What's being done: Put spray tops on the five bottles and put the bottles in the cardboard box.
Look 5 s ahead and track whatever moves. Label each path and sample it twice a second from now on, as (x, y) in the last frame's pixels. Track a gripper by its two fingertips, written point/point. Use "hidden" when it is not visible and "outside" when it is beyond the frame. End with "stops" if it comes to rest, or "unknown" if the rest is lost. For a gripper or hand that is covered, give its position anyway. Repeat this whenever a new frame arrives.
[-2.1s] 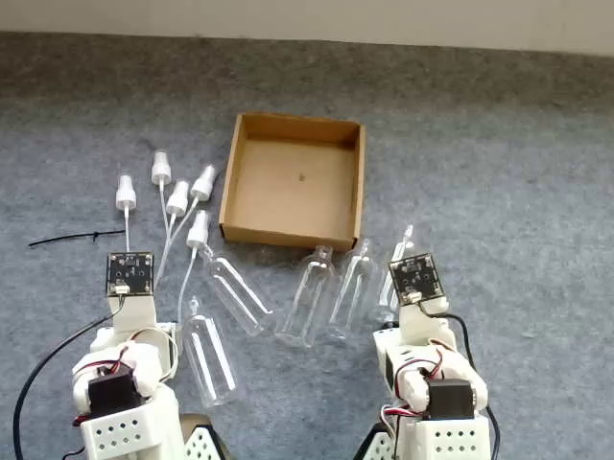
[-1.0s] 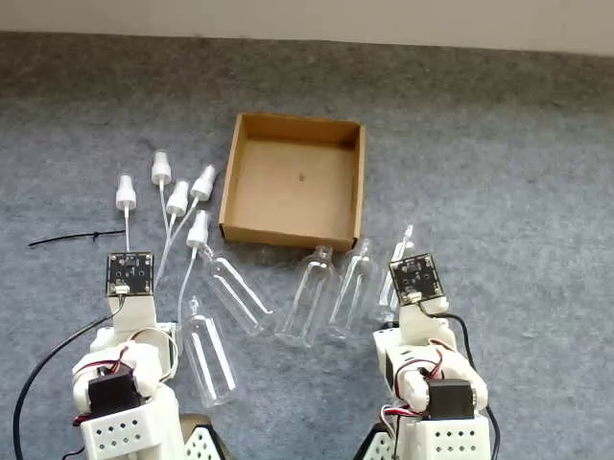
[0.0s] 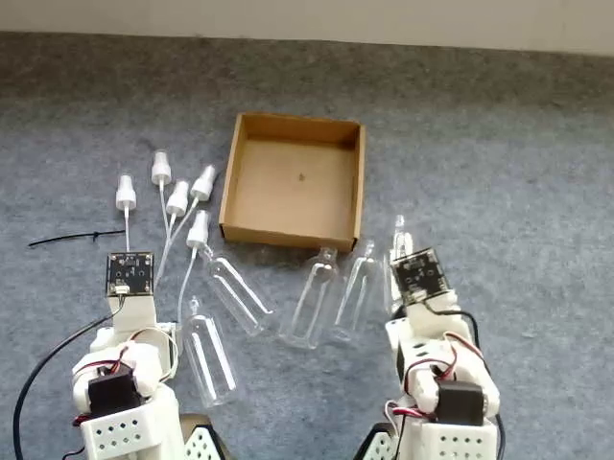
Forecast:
clear plastic bottle: (400, 267) (415, 265) (424, 269) (433, 272) (442, 276) (442, 276) (441, 276) (440, 276) (446, 275) (451, 274) (458, 273)
clear plastic bottle: (357, 292) (372, 297) stops
left gripper: (137, 305)/(147, 305) (137, 305)/(147, 305) (137, 305)/(147, 305) (137, 305)/(147, 305) (137, 305)/(147, 305) (137, 305)/(147, 305) (137, 305)/(147, 305) (137, 305)/(147, 305) (122, 293)/(147, 301) (93, 267)/(130, 278) (95, 224)/(133, 233)
right gripper: (400, 305)/(413, 301) (415, 251)/(435, 246) (420, 251)/(443, 245) (424, 251)/(452, 243) (428, 251)/(460, 241) (428, 248)/(462, 240) (427, 245)/(463, 238) (427, 241)/(464, 236) (423, 182)/(467, 172) (424, 194)/(466, 178) (435, 225)/(473, 205)

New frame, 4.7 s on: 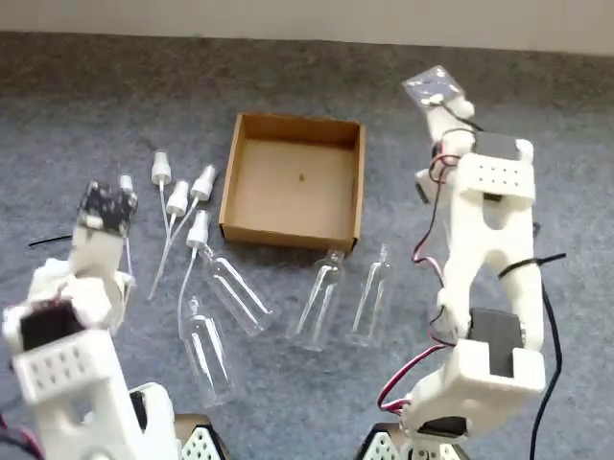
clear plastic bottle: (455, 274) (460, 272) (466, 270) (471, 270) (471, 270) (471, 270) (471, 270) (471, 273) (470, 274) (471, 268) (472, 262)
white spray top with tube: (127, 215) hidden hidden (127, 215) (119, 210) (99, 197) (83, 187) (83, 187) (83, 191) (86, 214) (90, 237)
left gripper: (81, 255)/(119, 264) (105, 203)/(142, 211) (111, 176)/(146, 180) (102, 188)/(133, 186) (102, 190)/(127, 189) (88, 173)/(110, 172) (77, 159)/(96, 158) (77, 159)/(96, 158) (78, 163)/(97, 162) (85, 181)/(105, 183) (93, 200)/(113, 204)
right gripper: (432, 209)/(471, 189) (438, 236)/(475, 216) (444, 251)/(480, 233) (449, 249)/(485, 234) (449, 252)/(486, 237) (450, 258)/(486, 244) (451, 262)/(487, 249) (451, 270)/(488, 259) (452, 274)/(489, 265) (450, 264)/(488, 251) (448, 254)/(487, 238)

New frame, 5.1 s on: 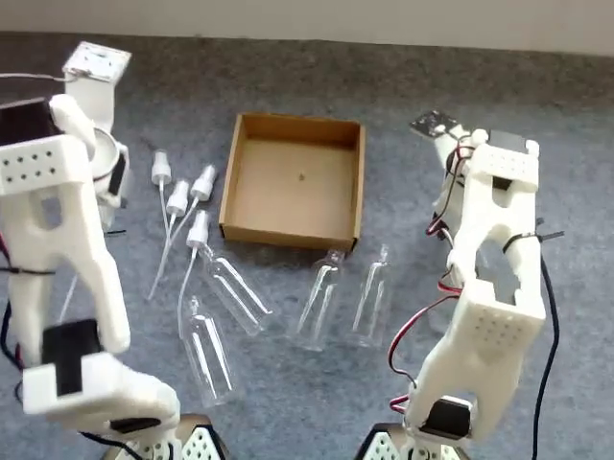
clear plastic bottle: (472, 261) (473, 259) (475, 256) (475, 258) (475, 260) (475, 261) (474, 257) (473, 252) (431, 198) (343, 198) (319, 216)
white spray top with tube: (90, 241) hidden hidden hidden hidden hidden hidden hidden (158, 230) (203, 144) (263, 77)
left gripper: (94, 203)/(114, 208) (114, 238)/(134, 242) (133, 272)/(153, 276) (137, 279)/(157, 283) (137, 279)/(157, 283) (137, 279)/(157, 283) (137, 279)/(157, 283) (137, 279)/(157, 283) (152, 189)/(177, 193) (191, 72)/(225, 76) (248, 2)/(290, 5)
right gripper: (448, 252)/(486, 235) (446, 249)/(486, 232) (445, 246)/(485, 229) (446, 250)/(486, 234) (449, 247)/(488, 230) (449, 241)/(489, 226) (448, 238)/(486, 224) (448, 235)/(484, 222) (401, 172)/(441, 160) (314, 189)/(360, 171) (293, 202)/(340, 179)

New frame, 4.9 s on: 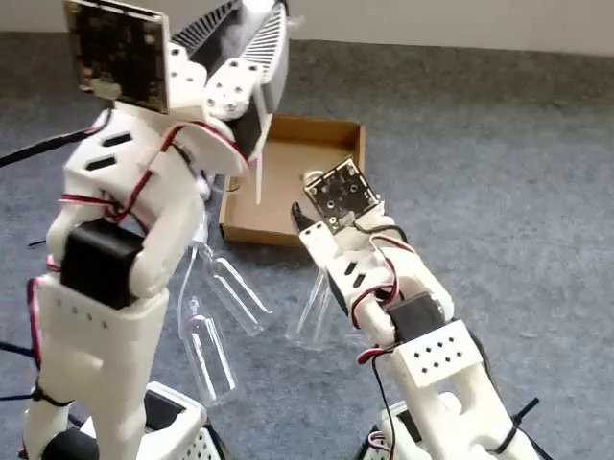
clear plastic bottle: (319, 216) (315, 215) (310, 215) (308, 221) (307, 227) (315, 224) (317, 224) (317, 224) (316, 225) (317, 225) (327, 215)
white spray top with tube: (257, 77) (289, 77) (320, 77) (322, 78) (323, 79) (319, 115) (324, 170) (321, 178) (317, 185) (318, 187) (330, 179)
left gripper: (241, 1)/(283, 4) (278, 4)/(318, 8) (316, 7)/(352, 11) (317, 8)/(354, 13) (319, 9)/(356, 14) (313, 54)/(344, 63) (320, 115)/(352, 126) (308, 99)/(345, 113) (294, 95)/(335, 111) (257, 130)/(299, 142) (179, 127)/(224, 139)
right gripper: (295, 203)/(342, 180) (287, 197)/(332, 174) (279, 192)/(322, 169) (278, 198)/(321, 175) (277, 205)/(320, 181) (286, 202)/(329, 178) (287, 202)/(332, 178) (287, 202)/(332, 178) (286, 203)/(331, 179) (288, 205)/(334, 182) (300, 189)/(348, 171)

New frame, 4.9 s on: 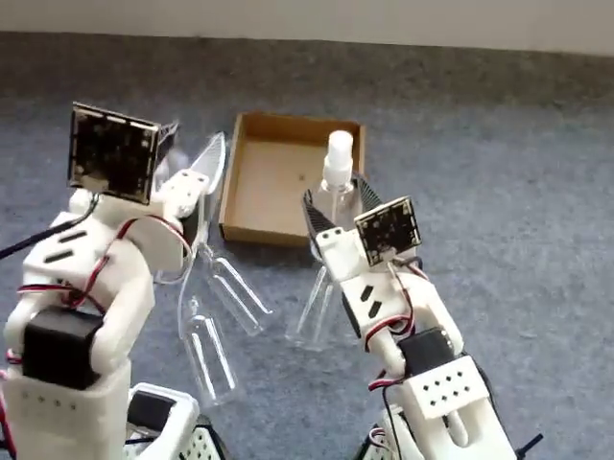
clear plastic bottle: (333, 218) (303, 204) (273, 191) (243, 178) (275, 143) (257, 128) (254, 126) (253, 126) (257, 124) (263, 126) (262, 126)
white spray top with tube: (337, 182) (304, 169) (272, 155) (240, 142) (277, 104) (256, 95) (253, 92) (249, 93) (255, 90) (265, 96) (263, 99)
left gripper: (178, 122)/(223, 133) (183, 150)/(232, 162) (189, 179)/(241, 191) (195, 208)/(250, 219) (181, 196)/(238, 206) (147, 193)/(204, 194) stops
right gripper: (306, 191)/(354, 173) (276, 182)/(321, 163) (245, 173)/(289, 153) (215, 164)/(256, 143) (248, 117)/(289, 104) (232, 104)/(271, 91) (229, 101)/(267, 88) (226, 105)/(266, 89) (231, 102)/(274, 88) (235, 107)/(289, 92) (236, 111)/(292, 87)

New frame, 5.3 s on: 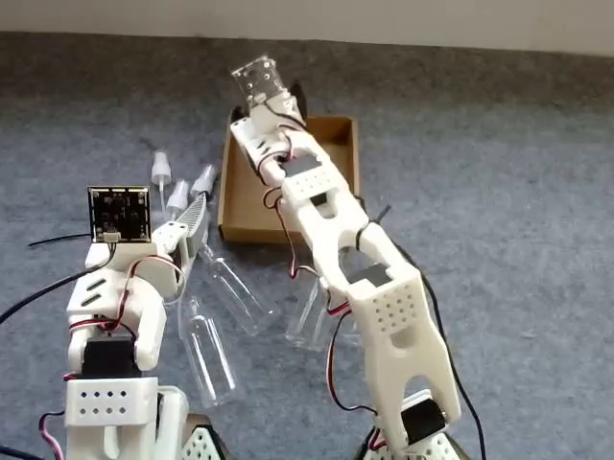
clear plastic bottle: (369, 298) (369, 298) (369, 298) (370, 298) (372, 299) (375, 299) (380, 298) (422, 270) (411, 243) (419, 242) (420, 242)
right gripper: (236, 107)/(296, 81) (254, 82)/(317, 58) (273, 56)/(339, 34) (295, 80)/(359, 60) (322, 175)/(379, 161) (349, 271)/(398, 262) (363, 289)/(409, 286) (409, 261)/(446, 259) (393, 230)/(430, 225) (390, 228)/(434, 220) (390, 220)/(436, 215)

